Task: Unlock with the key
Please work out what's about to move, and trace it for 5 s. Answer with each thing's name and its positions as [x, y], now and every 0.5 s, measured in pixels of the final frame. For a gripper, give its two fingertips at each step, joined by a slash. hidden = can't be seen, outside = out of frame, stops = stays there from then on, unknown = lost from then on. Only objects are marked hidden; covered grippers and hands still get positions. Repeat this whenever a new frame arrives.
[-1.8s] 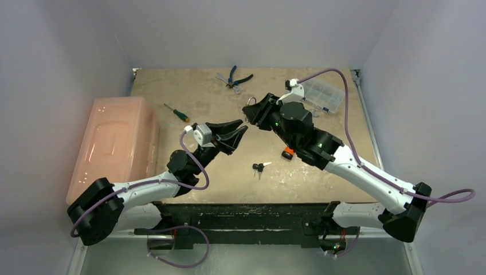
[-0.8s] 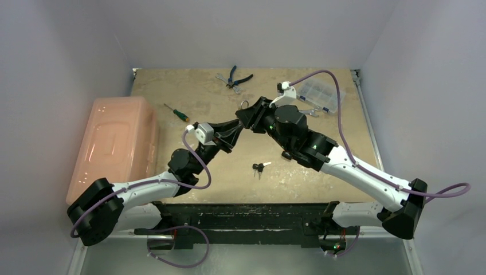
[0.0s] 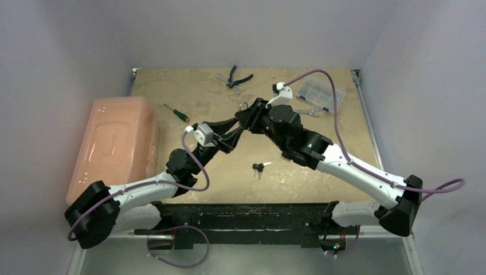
brass padlock: [243, 112] [243, 112] [242, 112] [241, 112] [239, 112] [239, 113] [237, 115] [232, 116] hidden hidden [242, 141]
robot's left gripper: [238, 120]/[244, 125] [239, 120]/[243, 124] [239, 121]/[243, 124] [239, 121]/[241, 122] [239, 121]/[240, 121] [238, 122]/[239, 123] [234, 121]/[235, 121] [229, 118]/[230, 119] [222, 116]/[223, 116] [222, 117]/[223, 117] [220, 114]/[233, 122]
robot's right gripper: [238, 113]/[246, 114] [239, 113]/[246, 114] [239, 112]/[246, 113] [236, 114]/[244, 115] [234, 115]/[241, 115] [233, 117]/[241, 117] [231, 118]/[239, 118] [226, 118]/[235, 119] [219, 116]/[227, 119] [220, 117]/[228, 121] [233, 124]/[233, 124]

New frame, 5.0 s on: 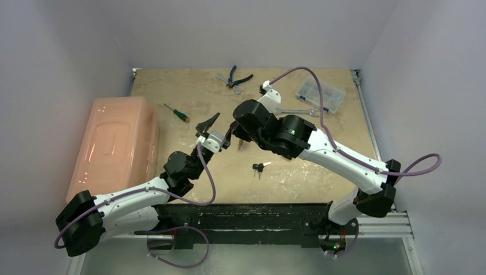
brass padlock: [242, 141] [248, 140] [251, 140] [251, 140] [251, 140] [251, 140] [252, 140] [254, 140] [257, 122] [263, 125] [260, 133]
robot's left gripper: [220, 114]/[233, 122] [219, 113]/[232, 122] [216, 113]/[229, 120] [215, 112]/[228, 119] [215, 112]/[228, 119] [215, 111]/[228, 118] [215, 111]/[227, 118] [215, 111]/[228, 118] [221, 113]/[232, 121] [237, 127]/[245, 141] [245, 138]/[249, 149]
robot's right gripper: [233, 124]/[233, 124] [254, 122]/[254, 122] [244, 123]/[266, 127] [245, 127]/[265, 125] [246, 138]/[261, 136] [249, 136]/[260, 135] [251, 137]/[257, 136] [252, 137]/[259, 137] [256, 119]/[263, 119] [262, 121]/[270, 120] [259, 129]/[266, 127]

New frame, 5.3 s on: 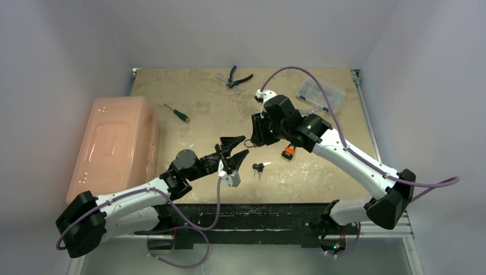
robot's left gripper: [245, 138]/[249, 150] [247, 143]/[249, 149] [247, 142]/[248, 147] [247, 142]/[249, 147] [243, 137]/[245, 143] [236, 128]/[239, 134] [230, 120]/[234, 126] stops
robot's right gripper: [253, 139]/[260, 136] [251, 138]/[258, 135] [254, 132]/[261, 130] [252, 127]/[259, 125] [249, 125]/[256, 124] [247, 129]/[254, 128] [247, 133]/[253, 132] [245, 136]/[251, 134] [238, 134]/[256, 131] [242, 128]/[259, 126] [239, 141]/[254, 138]

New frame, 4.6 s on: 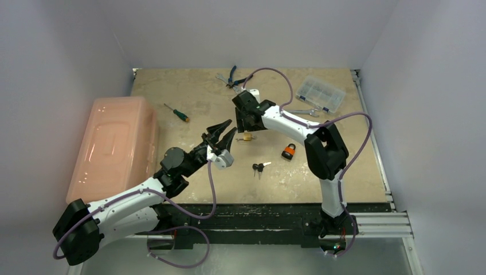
robot's left gripper: [232, 121]/[236, 127] [232, 121]/[236, 127] [232, 121]/[236, 127] [232, 121]/[236, 127] [231, 121]/[236, 127] [231, 121]/[236, 127] [231, 121]/[235, 126] [239, 129]/[243, 135] [254, 145]/[255, 153] [256, 151]/[256, 158] [256, 151]/[256, 158]
robot's right gripper: [244, 129]/[260, 127] [238, 144]/[253, 141] [238, 144]/[252, 141] [239, 132]/[252, 130] [243, 139]/[252, 137] [240, 142]/[252, 141] [239, 132]/[261, 131] [274, 137]/[295, 142] [281, 149]/[301, 156] [282, 151]/[294, 156] [279, 152]/[289, 155]

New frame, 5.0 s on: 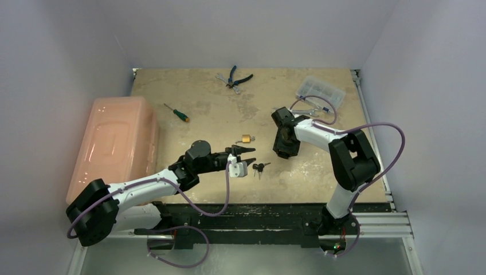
bunch of black-headed keys: [260, 168] [260, 168] [260, 168] [260, 168] [260, 168] [260, 167] [259, 167] [255, 163] [253, 153] [258, 140] [264, 136]
robot's left gripper: [256, 151]/[256, 158] [255, 152]/[256, 159] [257, 155]/[257, 162] [253, 145]/[254, 151] [248, 136]/[250, 143] [247, 136]/[249, 142] [247, 136]/[249, 142] [247, 136]/[249, 142] [249, 137]/[251, 144] [255, 139]/[258, 148] [258, 138]/[261, 145]
robot's right gripper: [278, 152]/[288, 155] [266, 151]/[286, 155] [269, 145]/[289, 149] [265, 154]/[284, 154] [257, 168]/[269, 168] [255, 168]/[264, 167] [257, 167]/[261, 166] [252, 162]/[256, 162] [249, 152]/[253, 153] [257, 136]/[260, 137] [265, 130]/[268, 133]

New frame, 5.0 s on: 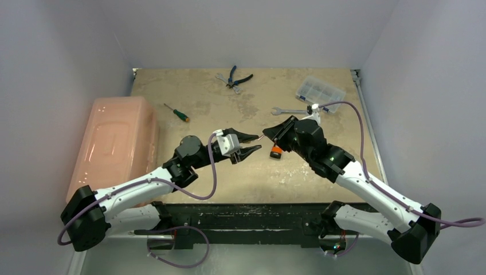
bunch of black-headed keys: [264, 135] [266, 136] [267, 136] [266, 136] [265, 137] [264, 137] [264, 137] [263, 136] [262, 136] [263, 141] [260, 153]
robot's left gripper: [259, 138]/[261, 145] [259, 137]/[262, 145] [259, 136]/[265, 148] [262, 137]/[264, 140] [262, 139]/[264, 141] [261, 137]/[262, 139] [261, 137]/[261, 137] [260, 139]/[260, 139] [262, 130]/[262, 130] [259, 142]/[259, 142] [254, 152]/[254, 152]
robot's right gripper: [265, 131]/[268, 133] [267, 132]/[269, 134] [269, 131]/[271, 134] [267, 135]/[269, 138] [266, 134]/[268, 136] [265, 134]/[266, 136] [265, 135]/[265, 135] [263, 131]/[272, 137] [259, 138]/[274, 131] [259, 145]/[267, 135] [255, 148]/[261, 140]

